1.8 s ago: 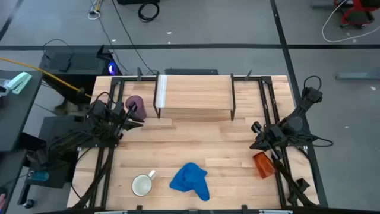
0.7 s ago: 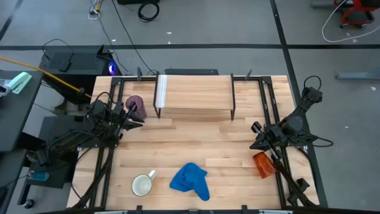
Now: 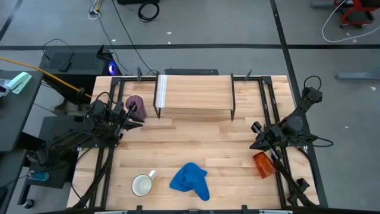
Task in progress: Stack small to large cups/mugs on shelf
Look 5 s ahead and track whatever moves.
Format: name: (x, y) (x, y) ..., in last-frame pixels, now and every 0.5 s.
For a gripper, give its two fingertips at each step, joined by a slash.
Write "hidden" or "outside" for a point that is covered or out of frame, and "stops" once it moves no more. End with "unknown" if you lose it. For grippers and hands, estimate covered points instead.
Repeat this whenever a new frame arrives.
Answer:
robot's left gripper: (144, 122)/(143, 125) (144, 122)/(143, 125) (144, 122)/(143, 125) (144, 122)/(143, 125) (144, 122)/(143, 125) (144, 116)/(142, 119) (141, 111)/(139, 114) (141, 111)/(139, 114) (141, 111)/(139, 114) (141, 100)/(140, 102) (149, 85)/(148, 85)
robot's right gripper: (250, 148)/(250, 147) (250, 148)/(250, 147) (250, 148)/(250, 147) (250, 148)/(250, 147) (251, 148)/(250, 147) (257, 141)/(257, 140) (258, 109)/(258, 108) (254, 108)/(254, 108) (247, 136)/(247, 135) (245, 117)/(246, 116) (257, 93)/(258, 92)

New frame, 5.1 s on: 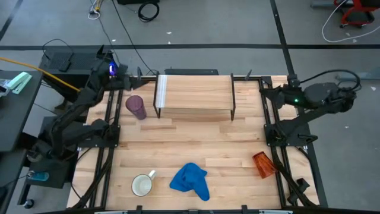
robot's left gripper: (150, 81)/(150, 81) (146, 74)/(146, 73) (148, 76)/(148, 76) (147, 78)/(148, 78) (147, 80)/(148, 79) (151, 84)/(152, 83) (155, 87)/(156, 86) (153, 85)/(154, 84) (152, 87)/(153, 87) (156, 88)/(156, 87) (157, 87)/(158, 86)
robot's right gripper: (259, 91)/(259, 91) (252, 93)/(253, 92) (240, 85)/(242, 85) (233, 86)/(234, 86) (233, 85)/(234, 85) (229, 85)/(230, 86) stops

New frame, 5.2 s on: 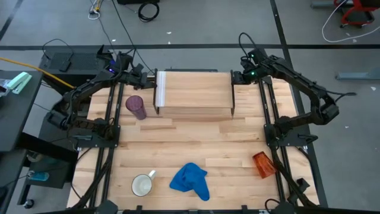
wooden shelf with black frame: (194, 93) (192, 92) (191, 102) (192, 107) (192, 110) (192, 111) (192, 112) (193, 113) (193, 114) (194, 115) (194, 118)
robot's left gripper: (158, 88)/(158, 87) (160, 92)/(161, 92) (162, 94)/(162, 94) (162, 99)/(162, 99) (162, 102)/(162, 102) (163, 102)/(163, 102) (163, 103)/(163, 103) (163, 105)/(163, 105) stops
robot's right gripper: (230, 84)/(230, 84) (229, 87)/(230, 87) (229, 94)/(229, 94) (233, 101)/(234, 102) (232, 106)/(232, 106) stops

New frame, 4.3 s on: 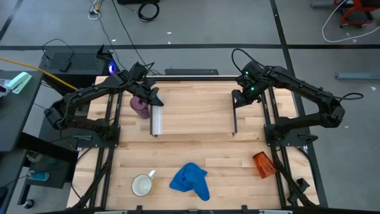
wooden shelf with black frame: (194, 114) (194, 117) (194, 120) (195, 124) (197, 133) (195, 136) (193, 137) (193, 135) (194, 133) (194, 130) (195, 129)
robot's left gripper: (163, 106)/(164, 106) (164, 107)/(165, 106) (164, 108)/(165, 107) (164, 114)/(165, 114) (164, 125)/(165, 125) (162, 127)/(163, 127) (161, 128)/(161, 128) (160, 126)/(161, 126) (161, 125)/(162, 126) (161, 123)/(162, 123) (162, 121)/(163, 122)
robot's right gripper: (233, 108)/(234, 108) (234, 108)/(234, 108) (237, 109)/(237, 109) (240, 120)/(241, 120) (243, 129)/(243, 129) (241, 132)/(241, 132) (238, 136)/(238, 136) (236, 131)/(236, 131) (237, 129)/(237, 129) (236, 124)/(236, 124) (234, 124)/(236, 123)

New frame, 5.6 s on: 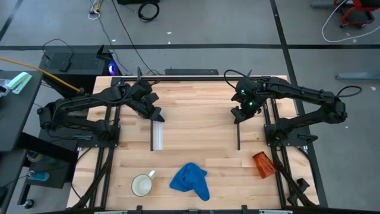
wooden shelf with black frame: (195, 128) (195, 129) (195, 129) (195, 130) (195, 133) (196, 136) (197, 135) (198, 134) (200, 134) (201, 137) (201, 139)
robot's left gripper: (162, 121)/(163, 122) (160, 119)/(161, 119) (164, 122)/(166, 122) (162, 122)/(163, 122) (163, 125)/(164, 125) (163, 130)/(164, 130) (164, 128)/(165, 128) (165, 127)/(166, 128) (166, 127)/(167, 127) (166, 131)/(168, 131) (166, 133)/(167, 132)
robot's right gripper: (235, 124)/(237, 123) (235, 125)/(237, 124) (236, 127)/(238, 126) (236, 127)/(237, 127) (237, 134)/(239, 134) (237, 135)/(238, 135) (237, 131)/(238, 130) (235, 130)/(237, 128) (238, 132)/(240, 131) (239, 135)/(241, 134) (240, 137)/(241, 137)

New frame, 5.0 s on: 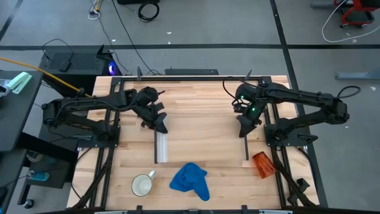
robot's right gripper: (240, 137)/(241, 137) (238, 137)/(240, 137) (235, 137)/(237, 137) (234, 137)/(236, 137) (233, 137)/(235, 137) (234, 136)/(236, 136) (234, 136)/(236, 136) (234, 136)/(236, 137) (238, 133)/(240, 133) (239, 128)/(241, 128) (239, 131)/(240, 131)

